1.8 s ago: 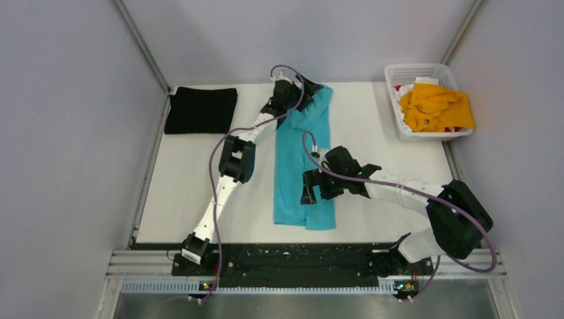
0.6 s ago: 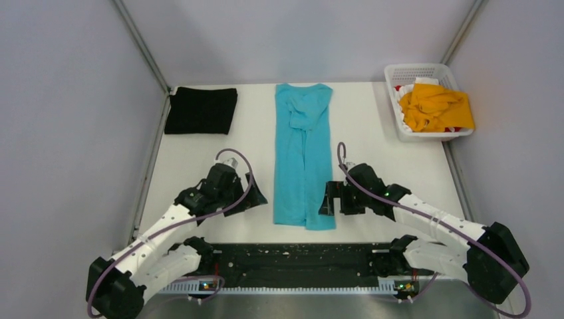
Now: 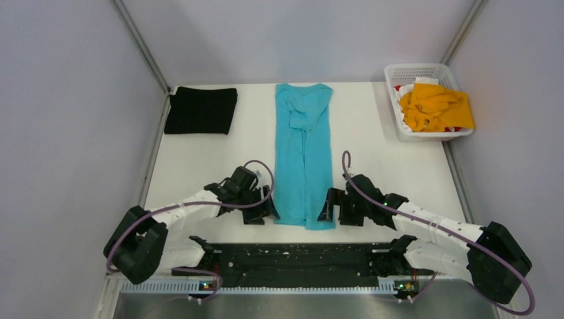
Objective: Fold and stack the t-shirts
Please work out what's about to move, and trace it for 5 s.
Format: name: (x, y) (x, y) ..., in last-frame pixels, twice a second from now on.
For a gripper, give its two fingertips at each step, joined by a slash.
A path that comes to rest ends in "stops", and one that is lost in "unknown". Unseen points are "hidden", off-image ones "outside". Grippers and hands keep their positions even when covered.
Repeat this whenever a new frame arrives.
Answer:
turquoise t-shirt: (304, 157) (304, 157) (304, 158) (303, 160) (303, 153) (303, 143) (303, 137) stops
robot's left gripper: (265, 223)/(279, 218) (279, 222)/(279, 222) (278, 222)/(278, 222) (274, 229)/(274, 229) (286, 200)/(286, 200) (281, 155)/(281, 155) (281, 140)/(281, 140) (274, 141)/(285, 137) (263, 160)/(282, 152) (268, 176)/(279, 170) (273, 178)/(277, 176)
robot's right gripper: (319, 219)/(339, 222) (316, 217)/(333, 220) (323, 224)/(333, 225) (331, 236)/(331, 236) (322, 199)/(322, 199) (323, 159)/(324, 159) (325, 144)/(325, 144) (322, 140)/(332, 142) (322, 152)/(342, 156) (320, 169)/(340, 174) (320, 169)/(340, 175)

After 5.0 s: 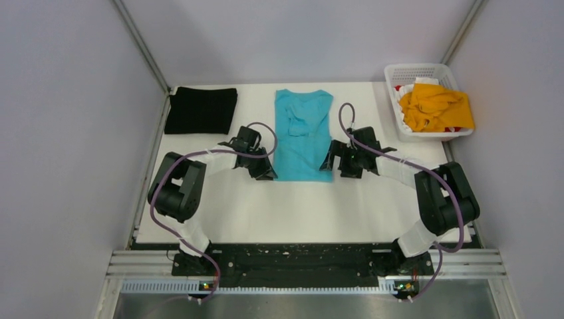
turquoise t-shirt: (303, 136) (303, 136) (302, 139) (299, 153) (301, 155) (299, 151) (298, 146) (298, 141) stops
robot's left gripper: (274, 178)/(277, 177) (276, 178)/(276, 178) (276, 178)/(276, 178) (271, 204)/(271, 204) (270, 184)/(270, 184) (267, 141)/(267, 141) (268, 122)/(268, 122) (273, 116)/(273, 116) (260, 121)/(279, 114) (265, 135)/(282, 130) (275, 135)/(282, 133)
robot's right gripper: (320, 169)/(340, 175) (323, 176)/(335, 180) (328, 182)/(328, 182) (331, 201)/(331, 201) (333, 174)/(333, 174) (331, 147)/(331, 147) (331, 130)/(331, 130) (329, 124)/(330, 124) (327, 117)/(344, 123) (343, 113)/(365, 119) (344, 110)/(366, 114)

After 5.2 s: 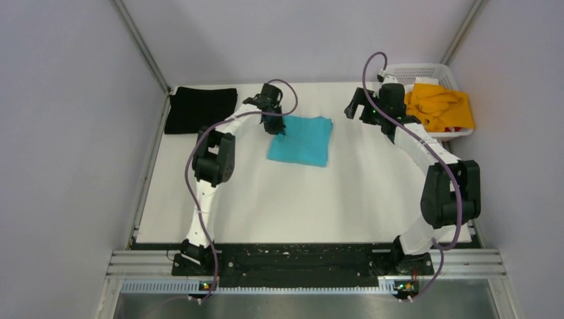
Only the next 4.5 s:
turquoise t-shirt: (300, 141) (288, 137) (252, 124) (229, 109) (216, 101) (212, 103) (206, 107) stops
robot's left gripper: (282, 135)/(284, 134) (268, 130)/(268, 130) (233, 107)/(233, 107) (216, 88)/(216, 88) (209, 77)/(209, 77) (199, 80)/(199, 80) (186, 90)/(186, 90) (173, 89)/(195, 87) (199, 112)/(221, 103) (219, 159)/(242, 153)
robot's right gripper: (346, 110)/(368, 115) (351, 110)/(374, 114) (353, 110)/(377, 114) (355, 110)/(378, 114) (354, 113)/(377, 116) (353, 116)/(376, 119) (355, 121)/(378, 124) (357, 125)/(381, 129) (362, 139)/(386, 145) (371, 155)/(394, 164)

